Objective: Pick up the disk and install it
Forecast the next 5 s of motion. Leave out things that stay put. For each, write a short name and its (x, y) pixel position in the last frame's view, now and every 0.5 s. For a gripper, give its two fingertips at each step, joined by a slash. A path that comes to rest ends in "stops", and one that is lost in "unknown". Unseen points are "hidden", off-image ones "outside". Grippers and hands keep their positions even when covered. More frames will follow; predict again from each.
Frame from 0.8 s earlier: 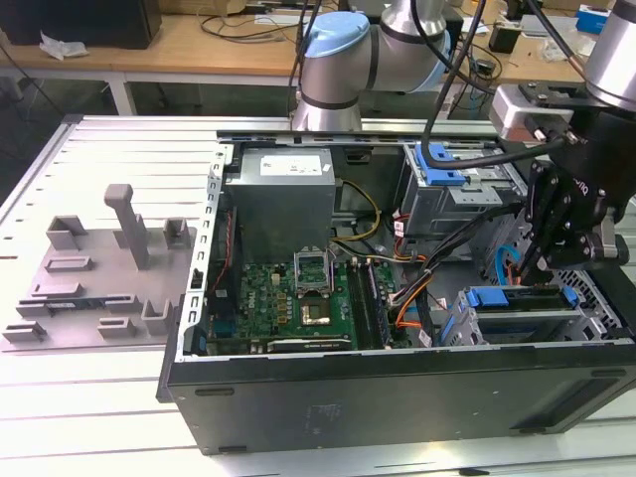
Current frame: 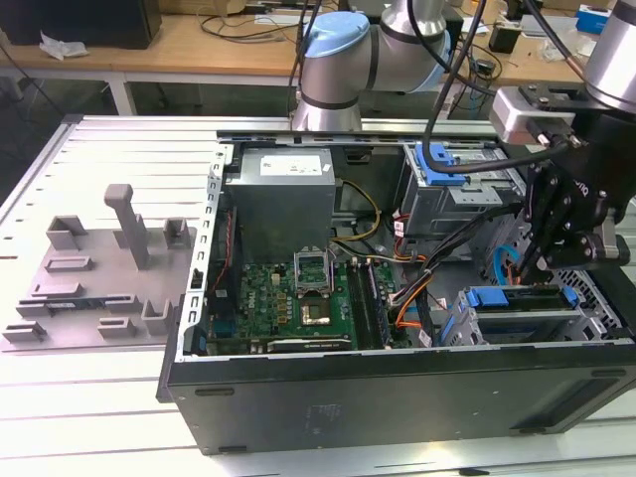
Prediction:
gripper: (531, 272)/(533, 277) (531, 273)/(533, 278) (531, 274)/(533, 279) (532, 276)/(534, 281) (533, 276)/(535, 281) (533, 277)/(535, 282) (532, 280)/(534, 284) (530, 282)/(533, 287) (528, 285)/(530, 290) (529, 277)/(535, 288) (542, 259)/(549, 270)

